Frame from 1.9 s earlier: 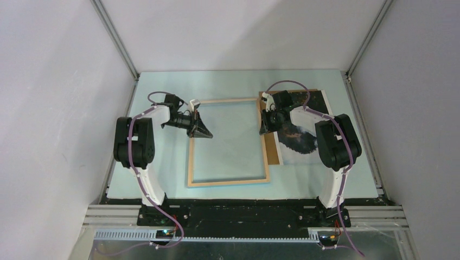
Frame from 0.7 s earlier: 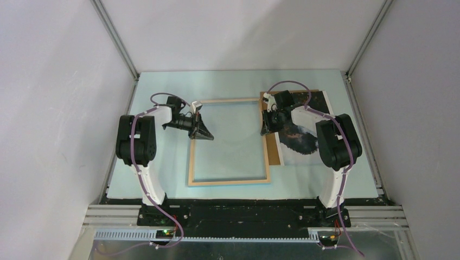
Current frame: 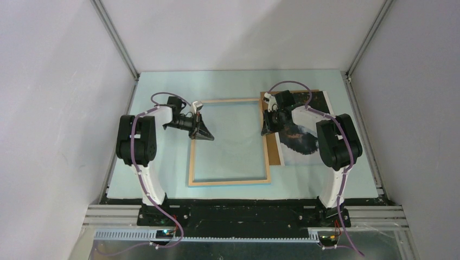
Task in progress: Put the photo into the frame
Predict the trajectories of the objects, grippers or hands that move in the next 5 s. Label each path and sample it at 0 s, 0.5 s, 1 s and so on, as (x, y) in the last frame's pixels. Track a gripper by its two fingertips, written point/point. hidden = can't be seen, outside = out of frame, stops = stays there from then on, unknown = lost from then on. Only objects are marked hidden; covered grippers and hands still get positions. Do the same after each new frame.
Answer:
robot's left gripper: (214, 139)/(214, 139) (213, 141)/(214, 140) (212, 143)/(215, 141) (209, 147)/(215, 143) (206, 149)/(215, 144) (207, 150)/(216, 145) (207, 150)/(216, 145) (205, 150)/(215, 146) (206, 149)/(212, 147) (210, 148)/(210, 148) (212, 145)/(212, 145)

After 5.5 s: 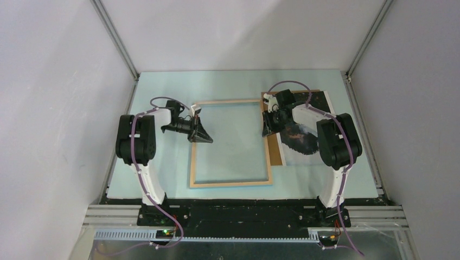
robot's left gripper: (213, 141)/(213, 141) (213, 138)/(213, 138) (213, 137)/(213, 137) (212, 141)/(212, 141) (211, 140)/(211, 140) (210, 140)/(210, 140) (209, 141)/(210, 141) (207, 143)/(212, 140) (203, 143)/(213, 138) (198, 143)/(211, 139) (195, 145)/(209, 141)

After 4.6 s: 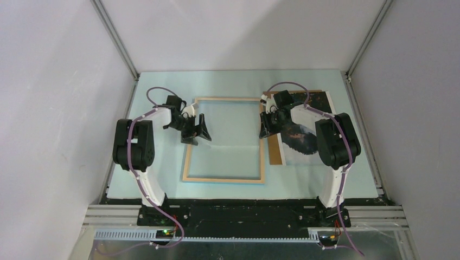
robot's left gripper: (197, 144)/(210, 140) (194, 145)/(209, 141) (189, 146)/(204, 143) (186, 146)/(202, 144) (186, 146)/(202, 144) (186, 147)/(202, 144) (187, 147)/(203, 145) (194, 147)/(210, 145) (194, 146)/(210, 145) (191, 145)/(208, 144) (189, 143)/(206, 143)
robot's right gripper: (260, 137)/(264, 136) (259, 138)/(263, 137) (259, 138)/(263, 137) (257, 139)/(260, 138) (252, 136)/(257, 134) (251, 139)/(256, 138) (253, 138)/(256, 137) (259, 136)/(262, 135) stops

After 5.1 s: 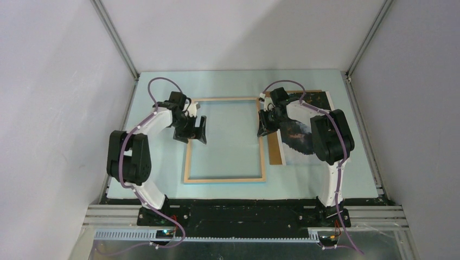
wooden picture frame: (225, 139) (225, 139) (225, 139) (223, 139) (217, 137) stops
robot's left gripper: (189, 142)/(206, 142) (182, 138)/(200, 139) (182, 137)/(198, 136) (186, 139)/(196, 138) (181, 136)/(189, 134) (176, 133)/(191, 130) (169, 111)/(186, 109) (201, 105)/(218, 109) (215, 112)/(231, 117) (216, 113)/(232, 118) (216, 116)/(232, 121)
robot's right gripper: (259, 135)/(262, 135) (259, 135)/(264, 134) (258, 135)/(265, 134) (254, 137)/(260, 136) (248, 134)/(254, 133) (248, 128)/(261, 126) (276, 110)/(291, 107) (300, 128)/(316, 126) (296, 146)/(311, 141) (284, 159)/(297, 150) (283, 164)/(292, 156)

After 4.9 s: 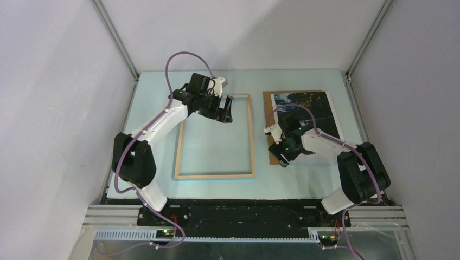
landscape photo with white back: (308, 128) (310, 125) (310, 124) (304, 124) (298, 125) (297, 126) (297, 125) (295, 122) (260, 113) (225, 105) (191, 98)
robot's left gripper: (216, 116)/(232, 121) (216, 117)/(232, 122) (225, 121)/(240, 124) (248, 115)/(261, 109) (269, 125)/(281, 116) (273, 130)/(282, 122) (278, 123)/(278, 123) (276, 119)/(276, 119) (249, 101)/(249, 101) (201, 99)/(201, 99) (187, 105)/(187, 105)
robot's right gripper: (283, 165)/(292, 156) (286, 161)/(288, 159) (287, 157)/(287, 157) (278, 143)/(278, 143) (271, 139)/(271, 139) (272, 140)/(272, 140) (273, 140)/(273, 140) (274, 139)/(286, 129) (278, 124)/(293, 117) (265, 117)/(279, 111) (258, 117)/(270, 113)

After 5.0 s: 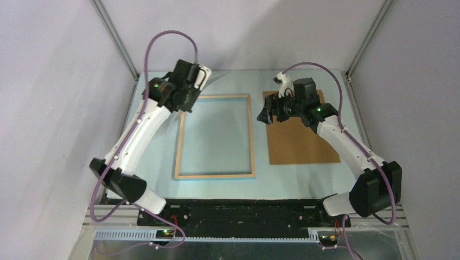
landscape photo with white back: (190, 97) (214, 113) (227, 124) (230, 129) (230, 129) (230, 129) (235, 136) (230, 138) (222, 136) (218, 134) (216, 134)
robot's left gripper: (185, 104)/(185, 104) (222, 125)/(222, 125) (244, 129)/(245, 129) (247, 135)/(257, 137) (238, 138)/(251, 140) (203, 118)/(217, 118) (197, 119)/(211, 120) (194, 118)/(208, 119) (192, 117)/(206, 119) stops
robot's right gripper: (258, 118)/(271, 113) (249, 110)/(260, 112) (251, 108)/(261, 114) (253, 113)/(262, 121) (257, 119)/(260, 122) (260, 119)/(260, 119) (265, 123)/(265, 123) (258, 122)/(258, 122) (249, 120)/(249, 120) (244, 115)/(244, 115) (242, 119)/(242, 119)

